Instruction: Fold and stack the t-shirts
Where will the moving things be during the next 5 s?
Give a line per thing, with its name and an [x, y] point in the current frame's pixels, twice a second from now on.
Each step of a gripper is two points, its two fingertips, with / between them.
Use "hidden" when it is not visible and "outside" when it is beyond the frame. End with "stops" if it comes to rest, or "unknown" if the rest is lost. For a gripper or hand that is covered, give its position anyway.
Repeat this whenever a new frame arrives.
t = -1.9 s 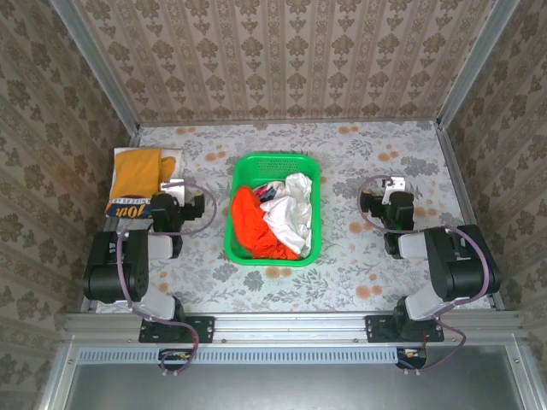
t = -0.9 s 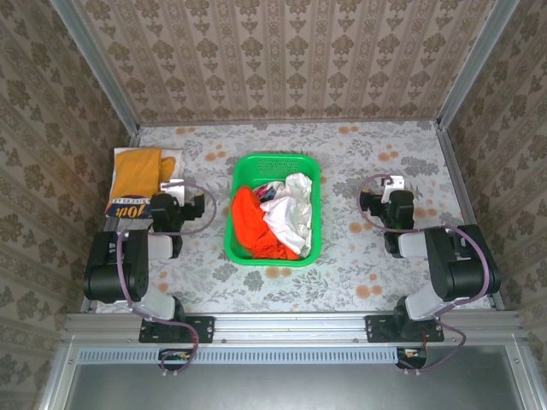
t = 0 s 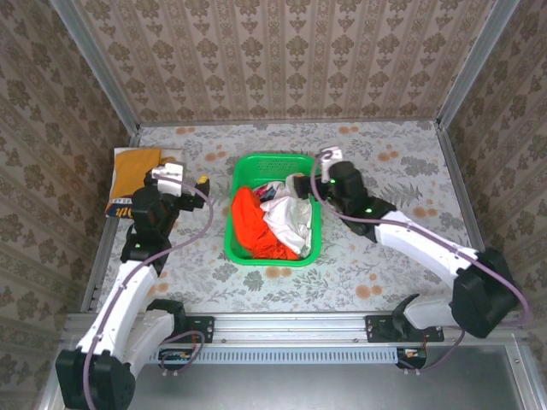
green plastic basket: [273, 209] [273, 209] [279, 208] [307, 204] [335, 200] [367, 194] [405, 184] [438, 176] [444, 173] stops
red-orange t-shirt: [256, 227] [256, 227] [262, 226] [293, 223] [323, 220] [355, 213] [391, 202] [421, 192] [426, 188] stops
crumpled white t-shirt: [290, 214] [290, 214] [295, 213] [322, 207] [350, 202] [381, 196] [416, 189] [446, 183] [451, 179] stops
robot's left gripper: [168, 168]/[202, 174] [147, 185]/[185, 189] [150, 188]/[187, 191] [160, 188]/[195, 190] [164, 185]/[198, 187] [197, 183]/[228, 193] [235, 187]/[261, 207] [237, 185]/[263, 205] [238, 185]/[263, 205] [250, 186]/[274, 208] [260, 187]/[282, 210]
robot's right gripper: [300, 174]/[332, 166] [226, 207]/[252, 192] [232, 207]/[252, 196] [287, 201]/[303, 195] [295, 199]/[305, 198] [332, 192]/[338, 190] [383, 180]/[388, 178] [398, 174]/[402, 172] [404, 171]/[409, 169] [402, 155]/[424, 153] [420, 179]/[436, 186]

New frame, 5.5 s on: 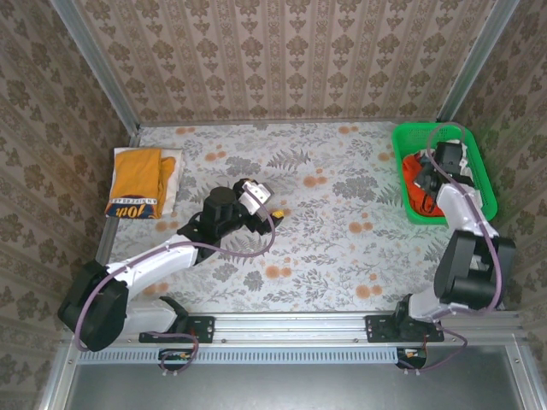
red-orange t-shirt: [426, 188] [409, 167] [393, 146] [366, 139] [323, 154] [297, 176] [297, 191] [299, 191] [308, 188] [318, 185] [331, 191]
robot's left gripper: [261, 185]/[283, 209] [262, 184]/[284, 208] [260, 184]/[283, 207] [252, 184]/[276, 204] [245, 183]/[270, 200] [226, 184]/[254, 196] [207, 185]/[233, 176] [218, 195]/[235, 184] [221, 196]/[236, 185] [218, 191]/[235, 180] [214, 187]/[235, 173]
robot's right gripper: [433, 182]/[433, 182] [460, 118]/[460, 118] [430, 62]/[430, 62] [355, 43]/[355, 43] [344, 13]/[344, 13] [360, 152]/[383, 153] [314, 183]/[336, 178] [272, 192]/[286, 184] [287, 189]/[287, 189] [335, 150]/[335, 150] [409, 138]/[409, 138]

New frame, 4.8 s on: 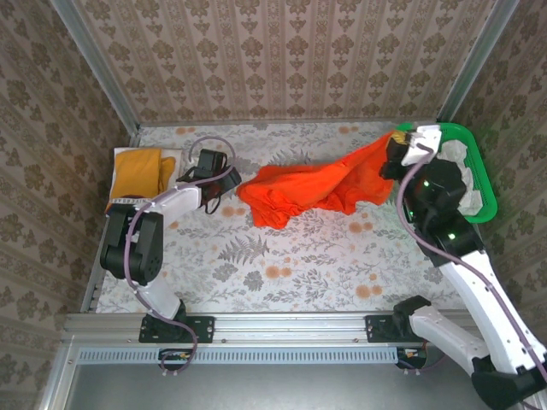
red-orange t-shirt: [323, 183] [330, 201] [323, 209] [322, 210] [321, 211] [321, 210] [329, 191] [337, 175] [325, 185] [289, 172] [301, 131]
robot's left gripper: [215, 187]/[234, 174] [226, 180]/[248, 169] [280, 168]/[296, 166] [289, 175]/[302, 173] [295, 176]/[303, 175] [295, 176]/[295, 176] [255, 132]/[255, 132] [189, 102]/[189, 102] [189, 89]/[189, 89] [201, 69]/[201, 69] [165, 20]/[165, 20]
robot's right gripper: [397, 133]/[397, 133] [396, 176]/[396, 176] [389, 206]/[389, 206] [383, 212]/[383, 212] [380, 214]/[380, 214] [380, 211]/[380, 211] [406, 154]/[406, 154] [466, 121]/[466, 121] [440, 78]/[440, 78] [372, 54]/[372, 54] [420, 16]/[420, 16]

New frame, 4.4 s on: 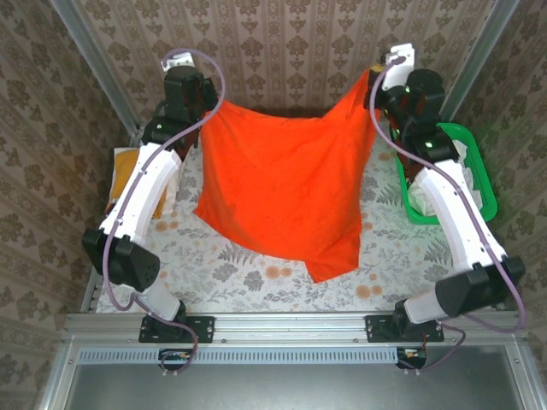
red-orange t-shirt: [286, 180] [299, 139] [300, 144] [292, 183] [291, 190] stops
robot's left gripper: [200, 81]/[200, 81] [166, 1]/[167, 1] [200, 171]/[200, 171] [205, 223]/[205, 223] [187, 235]/[207, 221] [185, 231]/[211, 216] [184, 234]/[210, 219] [185, 237]/[210, 221] [186, 241]/[210, 224] stops
robot's right gripper: [379, 65]/[379, 65] outside [380, 161]/[381, 161] [359, 225]/[359, 225] [351, 239]/[368, 244] [330, 249]/[342, 249] [321, 261]/[324, 260] [302, 260]/[317, 258] [314, 257]/[324, 257] [312, 269]/[313, 269] [298, 260]/[308, 258]

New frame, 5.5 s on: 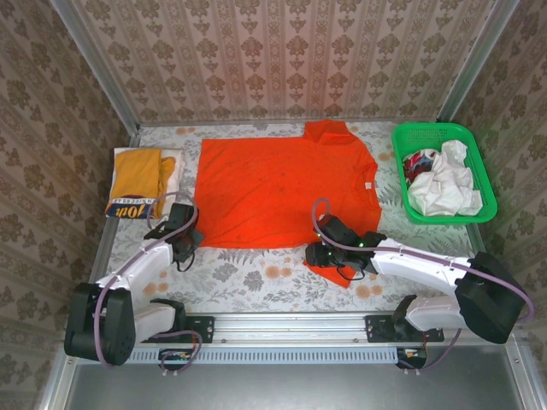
robot's left gripper: [186, 248]/[195, 236] [190, 245]/[194, 238] [192, 243]/[192, 242] [193, 241]/[193, 241] [193, 243]/[193, 242] [193, 242]/[193, 242] [194, 241]/[194, 241] [194, 240]/[194, 240] [189, 237]/[189, 237] [185, 217]/[185, 217] [199, 196]/[199, 196]
robot's right gripper: [310, 254]/[320, 253] [311, 256]/[321, 255] [336, 238]/[349, 241] [361, 253]/[371, 257] [358, 257]/[368, 260] [356, 251]/[366, 255] [355, 253]/[367, 257] [362, 255]/[362, 255] [373, 241]/[373, 241] [384, 227]/[384, 227] [381, 216]/[381, 216]

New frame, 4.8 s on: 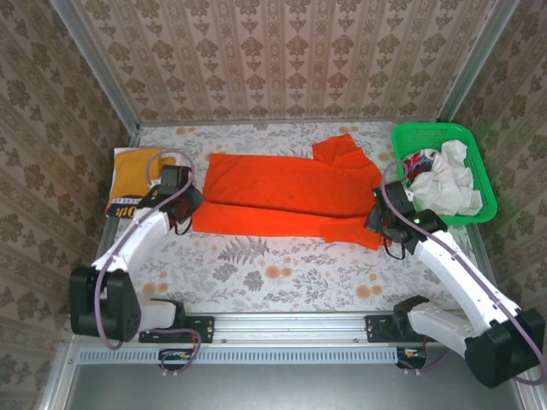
red-orange t-shirt: [294, 194] [295, 194] [295, 192] [295, 192] [295, 192] [295, 192] [293, 199] [290, 207] [289, 210] stops
robot's left gripper: [193, 199]/[193, 199] [198, 196]/[198, 196] [195, 194]/[195, 194] [198, 197]/[198, 197] [190, 202]/[213, 185] [206, 209]/[229, 193] [199, 224]/[220, 207] [193, 239]/[214, 219] [204, 221]/[221, 205] [207, 210]/[225, 192] [203, 222]/[222, 203]
robot's right gripper: [381, 219]/[381, 219] [379, 209]/[379, 209] [379, 202]/[379, 202] [375, 199]/[375, 200] [366, 192]/[384, 197] [345, 214]/[362, 218] [348, 230]/[365, 236] [346, 231]/[364, 235] [344, 229]/[363, 233] [341, 219]/[359, 222] [345, 231]/[363, 236]

